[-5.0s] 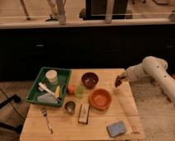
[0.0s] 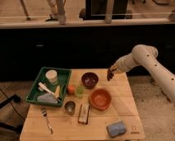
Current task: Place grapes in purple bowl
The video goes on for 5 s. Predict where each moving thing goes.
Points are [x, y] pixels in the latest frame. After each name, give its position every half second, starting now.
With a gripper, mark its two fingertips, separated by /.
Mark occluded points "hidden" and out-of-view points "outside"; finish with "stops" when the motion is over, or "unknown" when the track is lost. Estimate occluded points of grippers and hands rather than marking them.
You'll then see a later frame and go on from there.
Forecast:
bunch of dark grapes: [110, 75] [108, 75] [106, 74] [104, 74] [102, 74] [100, 74] [98, 74] [96, 74] [94, 74] [92, 74] [91, 74]
robot's right gripper: [112, 72]/[111, 71] [109, 71]/[109, 70] [107, 70]/[106, 69] [105, 70]/[104, 69] [103, 70]/[102, 69] [101, 70]/[100, 69] [100, 70]/[99, 69] [97, 70]/[96, 69] [96, 70]/[94, 69] [94, 70]/[93, 70] [93, 71]/[92, 70]

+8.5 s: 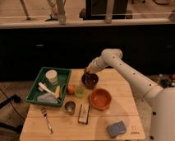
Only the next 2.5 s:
bunch of dark grapes: [87, 77] [88, 78] [89, 77] [89, 77] [89, 79] [90, 81]
robot's right gripper: [88, 72]/[87, 71] [88, 73]/[87, 72] [90, 73]/[89, 72] [93, 75]/[86, 70] [97, 77]/[84, 67] [98, 77]/[85, 67]

